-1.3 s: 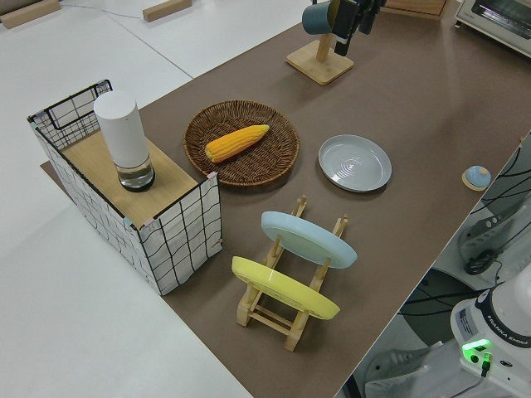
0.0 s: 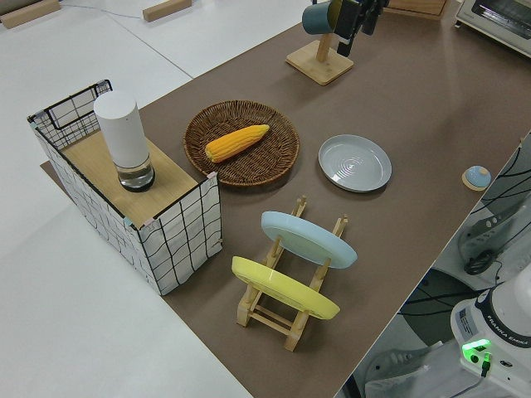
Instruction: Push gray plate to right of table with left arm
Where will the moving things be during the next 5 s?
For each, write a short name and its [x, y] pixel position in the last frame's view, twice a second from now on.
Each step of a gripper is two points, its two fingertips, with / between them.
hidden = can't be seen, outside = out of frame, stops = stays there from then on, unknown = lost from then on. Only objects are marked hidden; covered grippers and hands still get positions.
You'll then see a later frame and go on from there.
gray plate: [355, 163] [355, 163] [355, 163] [355, 163] [355, 163] [355, 163] [355, 163] [355, 163] [361, 159] [375, 147] [389, 136]
black robot gripper: [343, 55]/[367, 33] [339, 76]/[363, 54] [336, 97]/[358, 75] [331, 123]/[353, 100] [326, 148]/[347, 125] [321, 173]/[342, 150] [326, 180]/[342, 163] [331, 187]/[341, 176] [341, 186]/[347, 180] [357, 173]/[361, 168] [373, 159]/[376, 157]

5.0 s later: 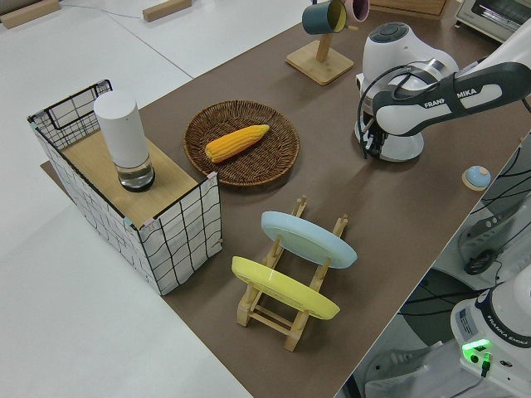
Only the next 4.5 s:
gray plate: [389, 136] [407, 123] [426, 110] [439, 99] [446, 94] stops
black robot gripper: [373, 159]/[376, 157] [394, 144]/[396, 142] [414, 130]/[416, 127] [429, 117]/[431, 115] [434, 115]/[443, 105] [419, 113]/[435, 94] [390, 102]/[406, 81] [360, 91]/[377, 68] [344, 80]/[362, 57] [335, 70]/[355, 46]

